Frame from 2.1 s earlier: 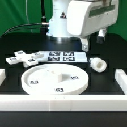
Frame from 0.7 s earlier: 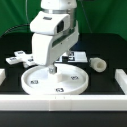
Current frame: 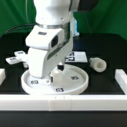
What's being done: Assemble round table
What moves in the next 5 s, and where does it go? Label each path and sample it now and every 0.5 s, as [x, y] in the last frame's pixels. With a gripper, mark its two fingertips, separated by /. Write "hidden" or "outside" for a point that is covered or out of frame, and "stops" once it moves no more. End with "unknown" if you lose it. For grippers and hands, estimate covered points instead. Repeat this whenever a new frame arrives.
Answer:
white round tabletop: [55, 80] [55, 80] [57, 80] [68, 81] [80, 83] [86, 83] stops
gripper: [50, 82]/[59, 71] [52, 80]/[58, 73] [52, 80]/[58, 73] [65, 81]/[70, 75] [79, 84]/[83, 77] [84, 84]/[87, 77] [83, 86]/[88, 75] [82, 69]/[92, 61] [95, 57]/[106, 51] [96, 56]/[107, 50] [95, 58]/[106, 51]

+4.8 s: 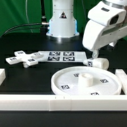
white cylindrical table leg: [97, 63] [97, 63] [97, 63] [97, 63] [97, 64] [97, 63] [98, 61] [95, 54] [92, 49] [92, 42] [93, 37]
gripper: [97, 57]/[108, 51] [96, 57]/[108, 50] [91, 54]/[102, 49] [92, 59]/[103, 54] [94, 65]/[105, 59] [97, 65]/[103, 61] [96, 62]/[103, 58] [92, 52]/[99, 48] [89, 55]/[97, 52] [87, 37]/[96, 36] [86, 38]/[97, 37]

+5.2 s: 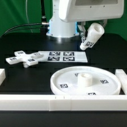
white cylindrical table leg: [93, 36] [87, 41] [78, 44] [81, 51] [84, 56] [89, 56] [90, 59] [90, 62] [90, 63] stops
gripper: [86, 36]/[97, 35] [80, 40]/[91, 39] [70, 41]/[82, 42] [73, 48]/[85, 49] [75, 54]/[88, 53] [82, 55]/[94, 54] [82, 59]/[94, 57] [83, 60]/[95, 58] [82, 62]/[95, 60] [79, 63]/[98, 60] [76, 59]/[96, 56]

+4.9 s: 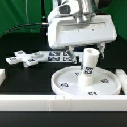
white cylindrical table leg: [89, 64] [88, 64] [88, 64] [89, 64] [89, 64] [89, 64] [89, 64] [89, 64] [86, 63] [85, 63] [84, 63]
gripper: [78, 62]/[97, 59] [74, 55]/[95, 52] [76, 56]/[96, 52] [84, 53]/[102, 47] [81, 52]/[97, 45] [84, 60]/[98, 51] [86, 60]/[96, 53] [86, 59]/[96, 54] [80, 58]/[94, 54] [78, 57]/[93, 54] [77, 56]/[91, 55]

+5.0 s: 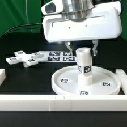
gripper: [77, 56]/[91, 55] [81, 55]/[91, 56] [80, 54]/[94, 56] [80, 56]/[101, 54] [79, 59]/[102, 53] [78, 60]/[99, 53] [81, 61]/[95, 53] [84, 62]/[91, 54] [90, 63]/[86, 56] [90, 65]/[82, 59] [87, 65]/[82, 60]

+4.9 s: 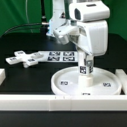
white round tabletop: [86, 83] [86, 83] [86, 83] [86, 81] [86, 80] [86, 80] [86, 82] [86, 83] stops
white cylindrical table leg: [86, 64] [86, 64] [86, 64] [88, 64] [86, 63] [84, 62] [83, 62] [84, 63] [85, 65] [86, 66] [87, 65]
gripper: [88, 65]/[82, 60] [86, 65]/[84, 60] [83, 65]/[89, 60] [83, 64]/[93, 60] [80, 64]/[93, 61] [76, 63]/[91, 61] [77, 62]/[90, 61] [75, 62]/[92, 61] [76, 62]/[97, 60] [75, 63]/[99, 59] [85, 63]/[104, 57]

